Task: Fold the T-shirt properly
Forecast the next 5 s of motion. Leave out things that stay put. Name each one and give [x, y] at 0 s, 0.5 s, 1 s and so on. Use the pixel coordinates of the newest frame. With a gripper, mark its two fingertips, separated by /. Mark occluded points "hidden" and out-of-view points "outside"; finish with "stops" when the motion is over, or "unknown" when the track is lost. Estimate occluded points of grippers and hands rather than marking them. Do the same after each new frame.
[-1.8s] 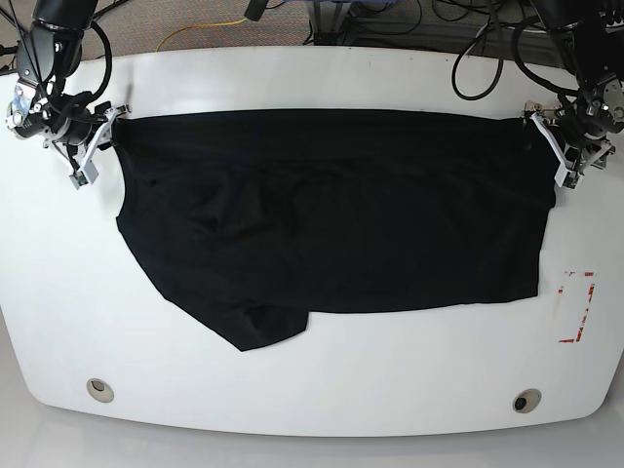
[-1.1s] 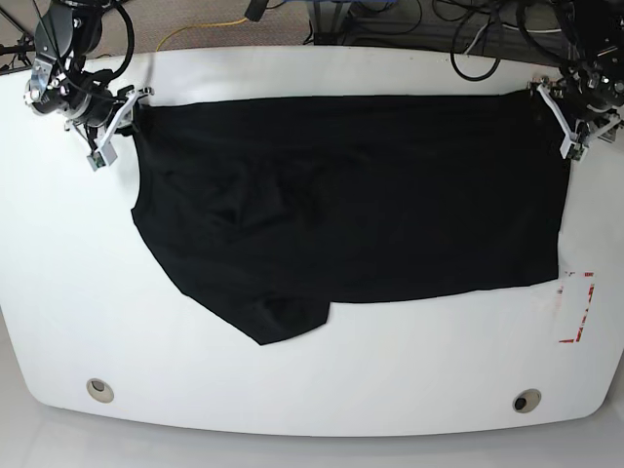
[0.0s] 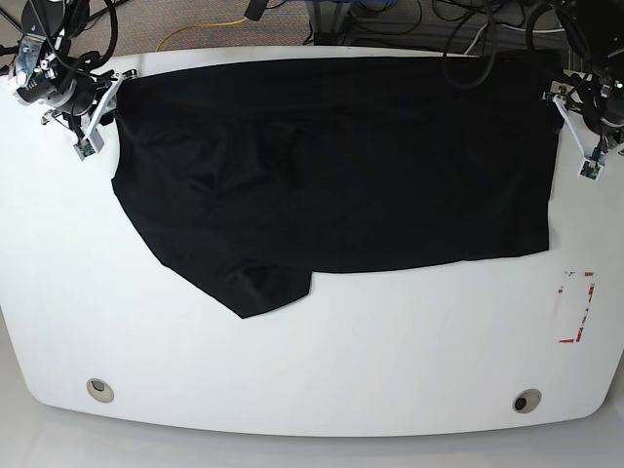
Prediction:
robot's right gripper: [124, 118]/[112, 123] [109, 107]/[84, 115] [124, 145]/[99, 153] [198, 191]/[174, 205] [199, 217]/[177, 225] [208, 208]/[186, 215] [223, 205]/[201, 214] [213, 210]/[213, 210] [211, 226]/[210, 226] [226, 237]/[225, 237] [235, 249]/[234, 250]

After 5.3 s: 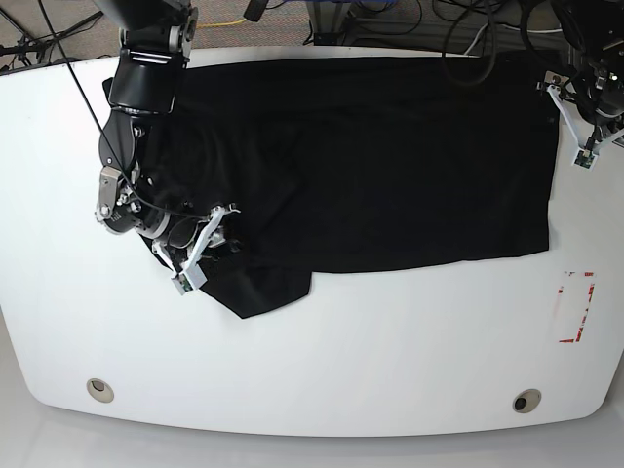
black T-shirt: [334, 168] [334, 168] [334, 168] [334, 168] [334, 168] [334, 168] [334, 168] [334, 168] [334, 168] [334, 186] [322, 175]
robot's left gripper: [593, 140]/[551, 123] [598, 168]/[556, 153] [605, 213]/[561, 203] [610, 221]/[565, 214] [614, 226]/[569, 222] [619, 248]/[573, 266] [580, 245]/[536, 259] [546, 256]/[503, 262] [525, 259]/[523, 259] [531, 288]/[529, 288] [524, 263]/[522, 262]
robot's right gripper: [244, 251]/[230, 256] [208, 265]/[175, 278] [159, 285]/[133, 288] [189, 273]/[162, 276] [202, 275]/[179, 277] [196, 273]/[195, 273] [194, 273]/[193, 273] [194, 273]/[193, 273] [194, 274]/[193, 274] [176, 290]/[175, 290] [129, 263]/[128, 264]

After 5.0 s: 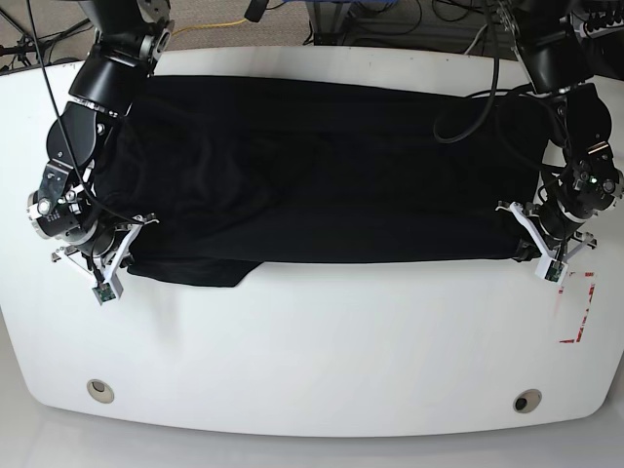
black T-shirt: [322, 175] [334, 146] [335, 129] [330, 119] [332, 117] stops
robot's left gripper: [524, 263]/[522, 262] [540, 221]/[538, 220] [539, 175]/[537, 174] [562, 153]/[532, 139] [589, 191]/[554, 175] [584, 185]/[549, 171] [582, 176]/[547, 161] [582, 177]/[547, 163] [581, 177]/[546, 162] [574, 172]/[540, 157] [571, 173]/[537, 157]
robot's right gripper: [129, 263]/[128, 264] [138, 205]/[137, 205] [142, 151]/[141, 152] [152, 128]/[123, 138] [144, 157]/[110, 166] [176, 198]/[145, 206] [213, 200]/[186, 208] [224, 195]/[210, 201] [211, 210]/[210, 211] [224, 161]/[223, 161] [219, 123]/[218, 124]

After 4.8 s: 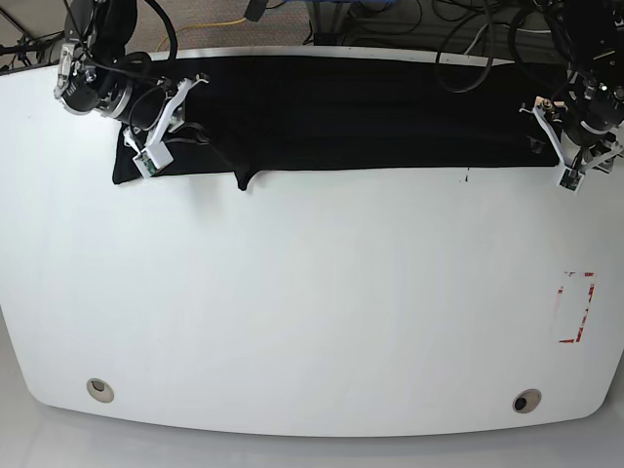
black T-shirt: [334, 114] [334, 114] [332, 114] [331, 114] [331, 114] [330, 117] [323, 137] [319, 143] stops
robot's left gripper: [571, 173]/[537, 158] [570, 168]/[536, 153] [569, 166]/[535, 151] [559, 165]/[526, 149] [550, 147]/[516, 130] [545, 128]/[514, 114] [540, 154]/[509, 142] [589, 166]/[556, 160] [564, 152]/[536, 149] [550, 152]/[524, 153] [522, 158]/[506, 158]
robot's right gripper: [217, 140]/[216, 140] [199, 127]/[198, 127] [169, 133]/[164, 135] [130, 128]/[106, 130] [177, 130]/[154, 136] [175, 115]/[172, 115] [162, 144]/[159, 144] stops

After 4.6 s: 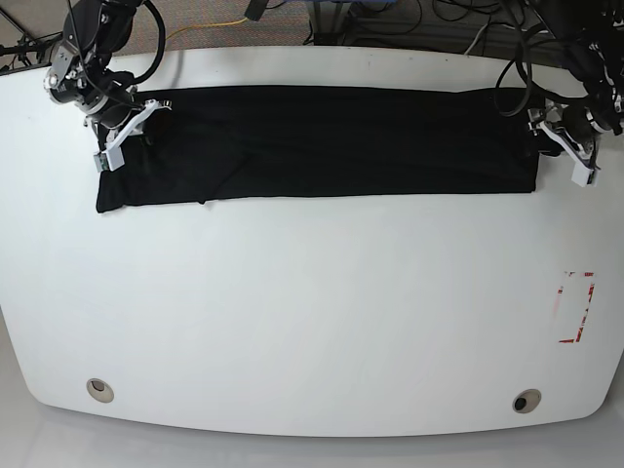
black T-shirt: [319, 143] [320, 145] [321, 146] [296, 147] [271, 147] [256, 149] stops
robot's left gripper: [544, 157]/[518, 157] [516, 155]/[512, 155] [504, 168]/[501, 167] [404, 172]/[401, 169] [340, 167]/[337, 164] [322, 173]/[320, 170] [307, 189]/[286, 161] [336, 205]/[314, 173] [429, 227]/[417, 217] [405, 197]/[398, 192] [317, 149]/[313, 140]

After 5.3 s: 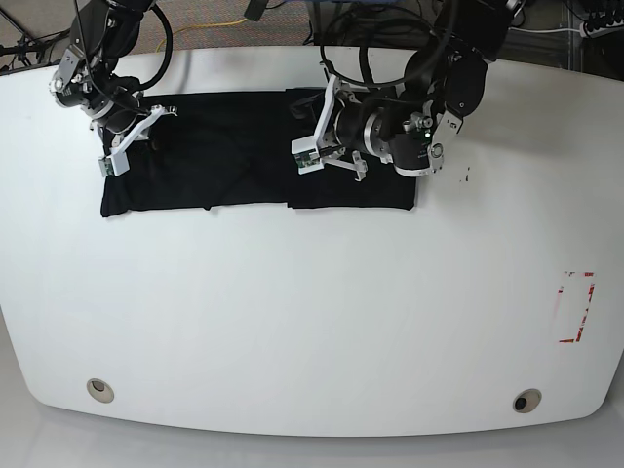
black T-shirt: [258, 150] [260, 151] [261, 153] [262, 154] [262, 156] [262, 156] [248, 160] [239, 168] [230, 176] stops
robot's left gripper: [298, 130]/[295, 120] [388, 183]/[381, 176] [410, 175]/[403, 168] [411, 177]/[404, 171] [412, 177]/[405, 171] [412, 177]/[405, 171] [382, 179]/[375, 172] [312, 193]/[306, 187] [276, 183]/[270, 176] [280, 186]/[275, 179] [321, 240]/[314, 234]
robot's right gripper: [167, 147]/[163, 147] [168, 151]/[165, 152] [169, 175]/[143, 179] [114, 193]/[94, 188] [118, 180]/[97, 167] [160, 177]/[140, 170] [134, 181]/[131, 181] [129, 208]/[125, 210] [218, 201]/[214, 204] [246, 176]/[207, 208] [196, 200]/[166, 219]

